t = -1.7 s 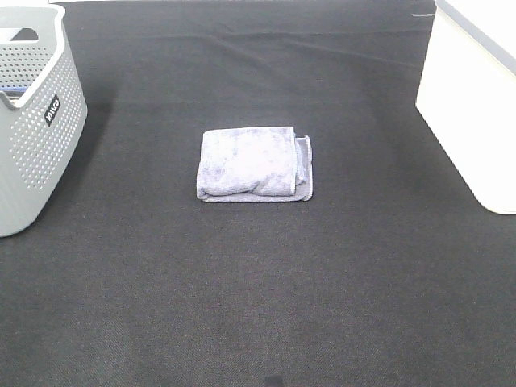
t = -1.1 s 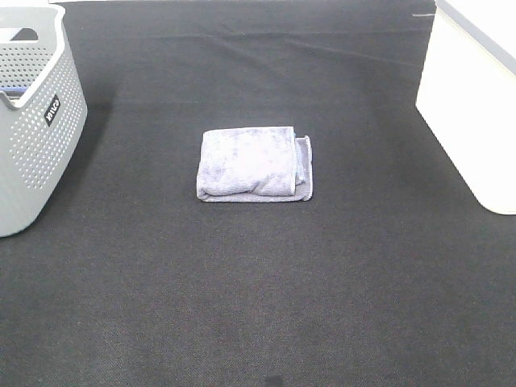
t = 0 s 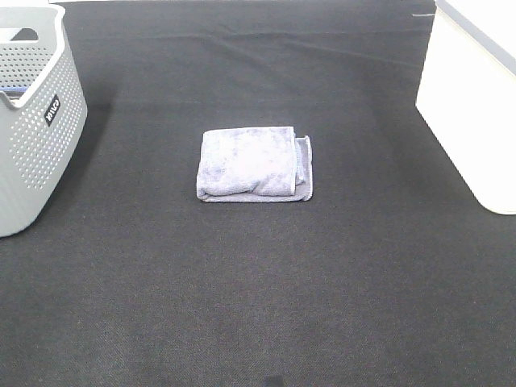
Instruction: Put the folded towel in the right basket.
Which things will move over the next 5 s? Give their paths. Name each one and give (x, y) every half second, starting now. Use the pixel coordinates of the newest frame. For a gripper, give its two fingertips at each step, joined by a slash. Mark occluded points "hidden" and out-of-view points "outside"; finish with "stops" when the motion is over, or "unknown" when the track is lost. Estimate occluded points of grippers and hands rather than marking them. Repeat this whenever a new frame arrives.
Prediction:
black robot gripper: outside outside outside outside outside outside outside outside outside (309, 114)/(350, 129) (297, 127)/(337, 143)

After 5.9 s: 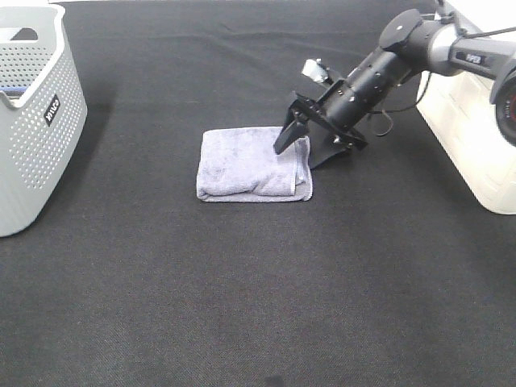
folded lavender towel: (254, 164) (254, 162) (273, 129) (360, 66) (447, 3) hidden hidden hidden hidden hidden hidden
black robot gripper: (277, 152)/(312, 168) (281, 162)/(285, 162) (285, 108)/(289, 109) outside outside outside outside outside outside outside outside

